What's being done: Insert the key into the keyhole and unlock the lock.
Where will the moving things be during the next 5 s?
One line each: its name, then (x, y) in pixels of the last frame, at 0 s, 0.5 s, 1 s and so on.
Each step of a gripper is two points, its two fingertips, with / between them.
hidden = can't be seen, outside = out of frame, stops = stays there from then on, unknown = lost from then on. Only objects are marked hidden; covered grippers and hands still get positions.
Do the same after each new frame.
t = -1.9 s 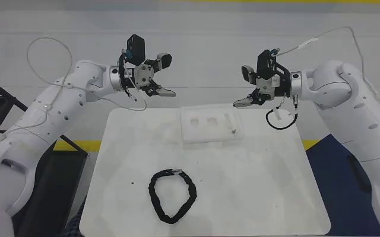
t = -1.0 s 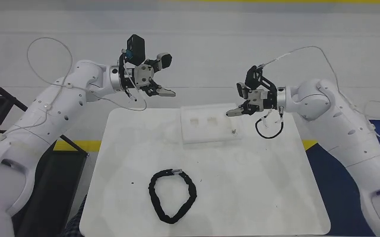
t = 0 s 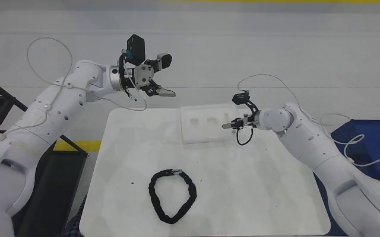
silver key: (234, 132) (234, 132) (234, 132) (234, 132) (234, 132) (234, 132) (234, 132) (234, 132) (233, 129) (233, 126) (230, 125)
robot's right gripper: (221, 127)/(243, 120) (220, 131)/(241, 127) (217, 130)/(240, 127) (217, 130)/(243, 131) (224, 132)/(238, 133) (227, 132)/(238, 133) (228, 132)/(235, 133) (229, 133)/(234, 133) (233, 132)/(233, 132) (234, 128)/(234, 128) (228, 125)/(228, 125)

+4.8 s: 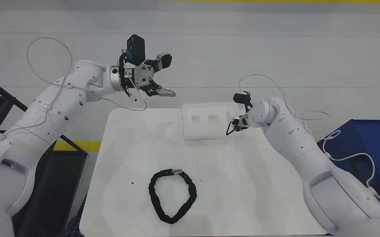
silver key: (233, 124) (226, 126) (230, 123) (240, 118) stops
robot's left gripper: (171, 56)/(175, 95) (171, 56)/(175, 95) (171, 56)/(175, 95) (171, 56)/(175, 95) (171, 56)/(175, 95) (171, 65)/(177, 104) (175, 97)/(175, 133) (183, 136)/(171, 171) (182, 141)/(170, 176) (182, 141)/(170, 176) (175, 145)/(169, 179)
robot's right gripper: (232, 126)/(233, 126) (222, 126)/(223, 126) (229, 123)/(229, 123) (245, 118)/(245, 118) stops

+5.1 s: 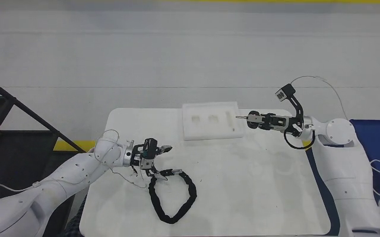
black chain lock: (173, 195) (173, 195) (173, 195) (173, 195) (173, 194) (174, 191) (182, 176) (194, 153) (204, 157) (204, 158) (210, 152)
silver key: (243, 117) (243, 117) (243, 117) (243, 117) (243, 117) (243, 117) (243, 121) (242, 129) (239, 134) (238, 135) (238, 139)
robot's left gripper: (172, 146)/(167, 181) (173, 150)/(170, 183) (175, 155)/(172, 188) (177, 163)/(175, 183) (178, 170)/(177, 171) (182, 166)/(182, 167) (192, 157)/(192, 159) (201, 145)/(201, 146) (212, 141)/(212, 142) (212, 141)/(212, 142) (218, 134)/(218, 136)
robot's right gripper: (246, 118)/(246, 118) (246, 118)/(246, 118) (246, 118)/(246, 118) (246, 118)/(246, 118) (246, 118)/(246, 118) (246, 118)/(246, 118) (242, 121)/(242, 121) (244, 129)/(244, 129) (241, 135)/(241, 135) (241, 135)/(241, 135) (240, 142)/(241, 141)

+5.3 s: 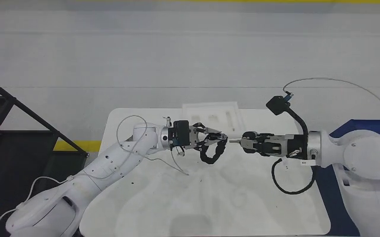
black chain lock: (214, 149) (217, 150) (218, 147) (218, 149) (219, 149) (217, 149) (213, 152) (208, 155) (205, 153) (206, 155) (207, 157)
silver key: (238, 142) (237, 137) (236, 137) (235, 136) (234, 137) (233, 138) (230, 140) (227, 142) (228, 144) (229, 145) (230, 146)
robot's left gripper: (222, 134)/(222, 136) (225, 133)/(225, 135) (227, 134)/(227, 135) (227, 133)/(227, 135) (228, 133)/(228, 135) (228, 134)/(228, 136) (222, 139)/(222, 140) (219, 142)/(219, 143) (216, 140)/(216, 142) (220, 143)/(220, 145) (220, 144)/(220, 145)
robot's right gripper: (239, 143)/(239, 142) (238, 138)/(238, 138) (236, 137)/(236, 137) (237, 137)/(237, 137) (234, 137)/(235, 137) (226, 140)/(237, 135) (235, 154)/(252, 119) (236, 165)/(245, 125) (235, 165)/(245, 125) (237, 176)/(235, 129) (235, 163)/(233, 134)

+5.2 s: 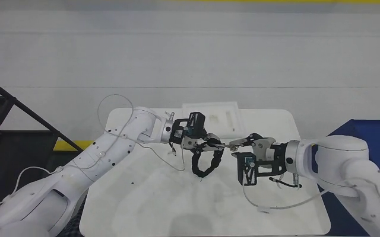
black chain lock: (207, 158) (209, 158) (212, 156) (214, 156) (211, 157) (209, 160) (207, 163) (200, 165) stops
silver key: (230, 146) (231, 145) (233, 142) (236, 140) (237, 140) (236, 141) (226, 147) (209, 154) (204, 156) stops
robot's left gripper: (221, 144)/(220, 146) (222, 145)/(221, 146) (225, 143)/(225, 145) (228, 141)/(228, 143) (229, 139)/(229, 141) (225, 137)/(225, 139) (213, 143)/(213, 145) (198, 155)/(198, 156) (197, 141)/(196, 164) (196, 95)/(196, 133) (182, 54)/(184, 96)
robot's right gripper: (232, 155)/(231, 140) (229, 144)/(229, 144) (232, 140)/(232, 140) (234, 141)/(234, 140) (234, 141)/(234, 141) (238, 151)/(244, 125) (248, 162)/(257, 122) (244, 167)/(252, 127) (238, 169)/(242, 129) (242, 139)/(247, 103) (244, 110)/(250, 75)

